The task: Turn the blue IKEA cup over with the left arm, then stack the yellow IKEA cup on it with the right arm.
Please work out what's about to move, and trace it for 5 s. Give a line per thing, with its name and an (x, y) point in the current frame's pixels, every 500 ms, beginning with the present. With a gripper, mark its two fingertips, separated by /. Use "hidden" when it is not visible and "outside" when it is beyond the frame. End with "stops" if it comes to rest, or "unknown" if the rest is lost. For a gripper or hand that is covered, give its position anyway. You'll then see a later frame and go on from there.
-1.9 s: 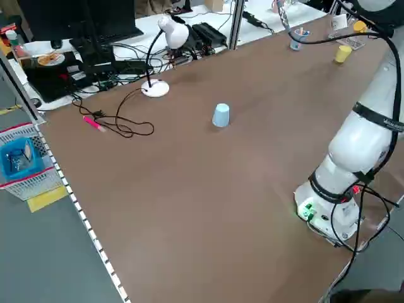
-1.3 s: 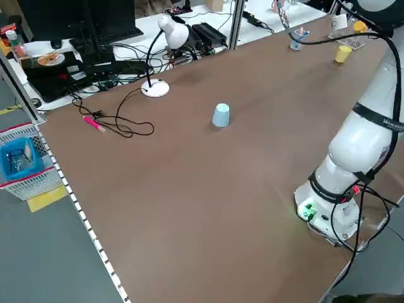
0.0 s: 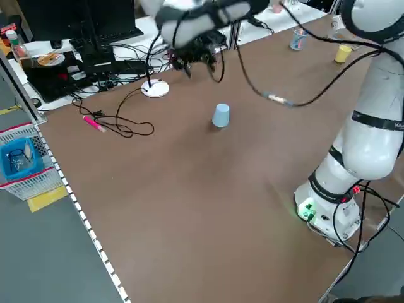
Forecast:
light blue cup: (221, 116) (221, 116) (221, 116) (221, 116) (221, 116) (221, 116) (221, 115) (221, 114) (222, 92) (236, 70) (251, 57)
left gripper: (189, 77)/(214, 71) (194, 88)/(211, 96) (201, 99)/(217, 110) (206, 107)/(222, 119) (209, 108)/(224, 120) (212, 109)/(226, 121) (214, 110)/(228, 120) (216, 110)/(229, 119) (216, 89)/(228, 100) (229, 67)/(242, 77) (244, 53)/(256, 64)

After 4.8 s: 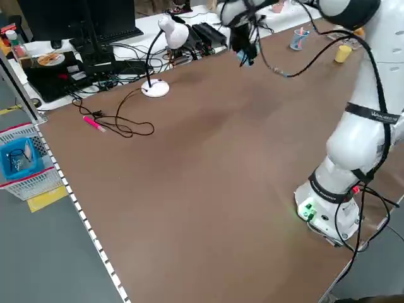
light blue cup: (244, 57) (260, 57) (276, 57) (292, 57) (296, 67) (300, 77) (302, 81) (302, 83) (302, 84) (302, 86) (302, 87)
yellow cup: (343, 54) (343, 54) (343, 54) (343, 54) (343, 54) (343, 54) (343, 54) (343, 54) (343, 54) (339, 51) (334, 47)
left gripper: (237, 53)/(251, 64) (255, 53)/(264, 63) (274, 53)/(276, 63) (293, 52)/(289, 62) (297, 62)/(293, 71) (300, 72)/(296, 80) (302, 77)/(298, 85) (303, 78)/(299, 86) (304, 79)/(300, 87) (301, 76)/(302, 86) (297, 69)/(301, 81)
right gripper: outside outside outside outside outside (342, 44)/(349, 47) (342, 45)/(349, 48) (344, 47)/(349, 49) (345, 49)/(348, 50) (342, 46)/(345, 47) (336, 41)/(340, 42)

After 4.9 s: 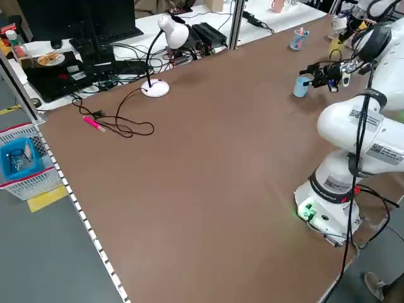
yellow cup: (336, 48) (326, 43) (316, 37) (309, 47) (307, 58) (308, 65) (309, 72) (307, 77) (304, 82) stops
left gripper: (299, 73)/(303, 85) (290, 51)/(295, 64) (281, 28)/(287, 44) (251, 16)/(266, 34) (227, 15)/(251, 22) outside outside outside outside outside outside
right gripper: (338, 42)/(342, 44) (329, 37)/(332, 38) (319, 31)/(323, 32) (312, 41)/(316, 43) (311, 52)/(314, 54) (311, 60)/(314, 61) (312, 67)/(315, 68) (310, 68)/(315, 68) (307, 67)/(313, 67) (310, 41)/(320, 39) outside

